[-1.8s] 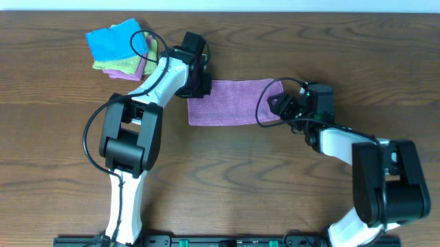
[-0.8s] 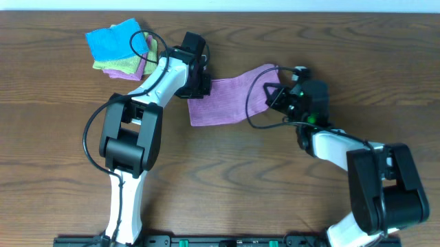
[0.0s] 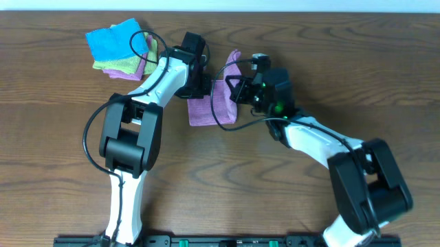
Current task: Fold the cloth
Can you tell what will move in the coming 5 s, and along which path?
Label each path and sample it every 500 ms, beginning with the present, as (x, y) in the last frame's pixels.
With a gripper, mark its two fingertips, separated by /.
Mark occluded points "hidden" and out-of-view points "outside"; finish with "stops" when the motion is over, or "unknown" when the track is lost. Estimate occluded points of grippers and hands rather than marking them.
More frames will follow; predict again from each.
purple cloth: (217, 97) (214, 100) (212, 102) (210, 102) (209, 102) (209, 102) (208, 103) (205, 104) stops
robot's left gripper: (203, 95)/(204, 95) (199, 94)/(200, 94) (182, 72)/(182, 72) (169, 63)/(169, 63) (160, 61)/(161, 60) stops
robot's right gripper: (226, 78)/(226, 78) (218, 87)/(218, 87) (210, 98)/(210, 98) (194, 102)/(203, 101) (187, 110)/(195, 108) (203, 97)/(213, 97) (195, 107)/(205, 106) (179, 118)/(189, 116) (184, 116)/(193, 114) (201, 98)/(210, 97) (217, 93)/(227, 92)

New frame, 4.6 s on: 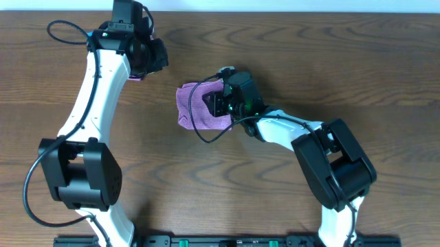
purple cloth: (205, 105) (205, 105) (206, 105) (206, 104) (206, 104) (206, 104) (206, 104) (208, 103) (212, 96) (196, 50) (157, 9)
robot's left gripper: (161, 61)/(162, 61) (161, 62)/(162, 61) (139, 60)/(154, 54) (142, 87)/(158, 78) (168, 122)/(179, 113) (184, 131)/(199, 113) (187, 127)/(204, 108) (191, 128)/(208, 107) (206, 108)/(206, 107) (198, 48)/(198, 47) outside
robot's right gripper: (203, 97)/(212, 96) (217, 92)/(227, 91) (233, 74)/(262, 71) (295, 115)/(329, 114) (302, 170)/(334, 173) stops

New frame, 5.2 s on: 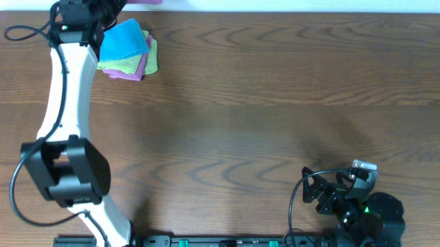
purple cloth: (139, 1) (139, 5) (131, 25) (128, 31) (125, 34) (124, 34) (123, 35) stops
robot's left gripper: outside outside (127, 22)/(128, 21) (123, 40)/(123, 40) (116, 48)/(119, 46) (103, 52)/(114, 46) (90, 56)/(105, 48) (84, 59)/(106, 46) (67, 63)/(94, 45) (62, 59)/(90, 42) (83, 54)/(109, 36)

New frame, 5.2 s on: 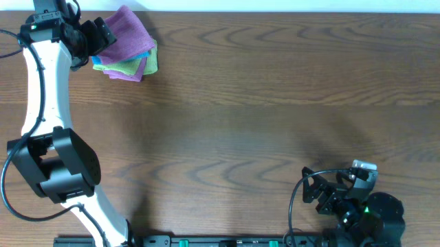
robot's left gripper: (87, 54)/(113, 35) (87, 61)/(117, 46) (88, 91)/(121, 81) (83, 138)/(120, 130) (95, 166)/(130, 158) (99, 168)/(135, 165) (104, 172)/(139, 170) (110, 172)/(144, 172) stops
robot's right gripper: (305, 169)/(335, 173) (305, 169)/(335, 173) (305, 169)/(335, 173) (305, 169)/(335, 173) (305, 169)/(335, 173) (305, 169)/(335, 173) (305, 169)/(335, 174) (305, 169)/(335, 174) (305, 169)/(335, 173) (308, 168)/(339, 173) (309, 161)/(343, 164)

